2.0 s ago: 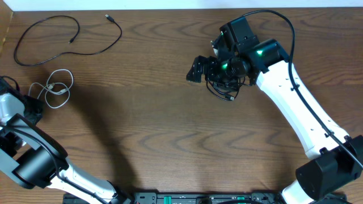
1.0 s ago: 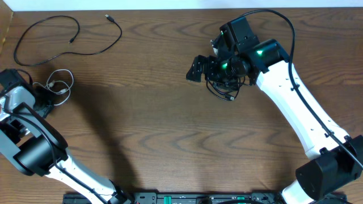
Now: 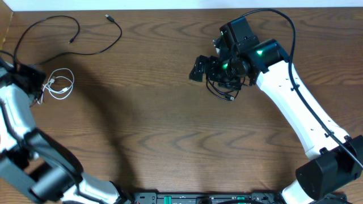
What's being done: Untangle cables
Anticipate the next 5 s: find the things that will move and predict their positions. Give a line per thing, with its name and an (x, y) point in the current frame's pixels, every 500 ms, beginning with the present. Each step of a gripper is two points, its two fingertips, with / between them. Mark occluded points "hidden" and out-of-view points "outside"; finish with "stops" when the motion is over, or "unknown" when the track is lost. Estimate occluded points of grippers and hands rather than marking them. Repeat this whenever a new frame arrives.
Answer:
coiled black cable: (225, 80) (225, 80) (225, 80) (225, 80) (226, 80) (198, 79) (192, 83) (197, 81) (197, 82) (199, 80) (209, 75)
robot's left gripper: (38, 82)/(42, 72) (125, 72)/(135, 60) (193, 82)/(209, 81) (203, 84)/(217, 84) (208, 85)/(208, 85) (217, 50)/(218, 50) (191, 67)/(204, 67) (187, 87)/(207, 94) (193, 93)/(201, 100) (201, 81)/(201, 82) (216, 51)/(217, 52)
robot's right gripper: (191, 76)/(217, 83) (252, 69)/(280, 81) (288, 69)/(314, 87) (285, 82)/(310, 100) (277, 88)/(300, 106) (248, 78)/(267, 90) (227, 76)/(242, 83) (238, 73)/(254, 83) (239, 74)/(256, 84) (237, 76)/(254, 85) (229, 73)/(245, 82)

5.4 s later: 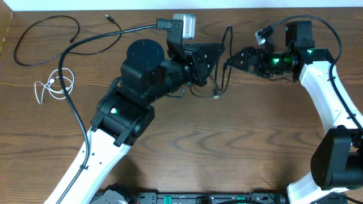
coiled black cable: (218, 71) (224, 79) (230, 88) (229, 93) (217, 92) (205, 92) (199, 93) (197, 95) (196, 94) (159, 93) (116, 115)
robot's left gripper: (222, 46)/(223, 46) (223, 53)/(223, 53) (164, 64)/(181, 59) (186, 72)/(207, 76) (200, 79)/(212, 86) (193, 73)/(204, 78) (185, 73)/(198, 80) (190, 73)/(195, 76) (192, 72)/(193, 73) (151, 66)/(152, 66) (91, 85)/(92, 84)
robot's right gripper: (227, 60)/(241, 65) (213, 60)/(218, 60) (216, 68)/(216, 68) (215, 65)/(215, 65) (193, 57)/(193, 57) (189, 59)/(189, 59) (188, 60)/(188, 60) (185, 62)/(185, 62) (184, 54)/(188, 68) (215, 47)/(220, 63) (217, 56)/(227, 70)

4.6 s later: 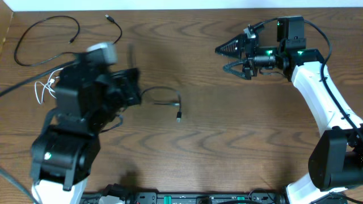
coiled black cable: (150, 93) (108, 120) (72, 135) (44, 132) (35, 127) (33, 125) (33, 125) (33, 125) (28, 125) (24, 125) (23, 125)
robot's left gripper: (135, 70)/(136, 70) (82, 86)/(83, 85) (28, 112)/(28, 111) outside outside outside (22, 124)/(33, 105) (45, 120)/(59, 111) (36, 130)/(44, 124) (30, 126)/(40, 116) (27, 133)/(37, 122)
robot's right gripper: (216, 51)/(223, 67) (217, 56)/(228, 70) (217, 59)/(229, 72) (219, 64)/(232, 75) (219, 64)/(233, 75) (219, 66)/(234, 78) (219, 69)/(234, 81) (220, 69)/(236, 80) (220, 70)/(236, 82) stops

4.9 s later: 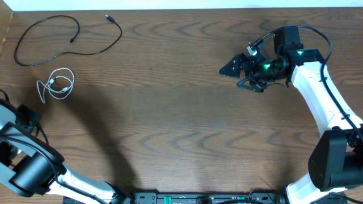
robot's left gripper: (25, 131)/(35, 120) (34, 131)/(43, 121) (32, 116)/(33, 114) (34, 110)/(37, 103) outside/(4, 89) (83, 69)/(91, 56) (129, 111)/(147, 110) (103, 178)/(138, 184) (101, 182)/(136, 188) stops
robot's right gripper: (220, 72)/(236, 83) (220, 71)/(236, 82) (220, 71)/(236, 82) (219, 72)/(235, 83) (215, 74)/(232, 85) (241, 89)/(264, 99) (276, 136)/(310, 137) (290, 173)/(328, 168) (286, 185)/(323, 182) (290, 180)/(328, 178) (273, 141)/(309, 133)

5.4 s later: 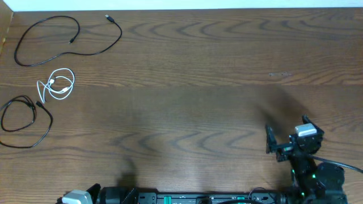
robot's left gripper: (101, 182)/(136, 188) (101, 182)/(136, 188) (101, 182)/(136, 188) (101, 182)/(136, 188) (101, 182)/(136, 188) (101, 182)/(136, 188) (99, 183)/(134, 187) (105, 133)/(139, 140) (110, 117)/(142, 124) (109, 112)/(140, 115) (105, 115)/(135, 114)
robot's right gripper: (267, 125)/(301, 117) (271, 115)/(303, 114) stops

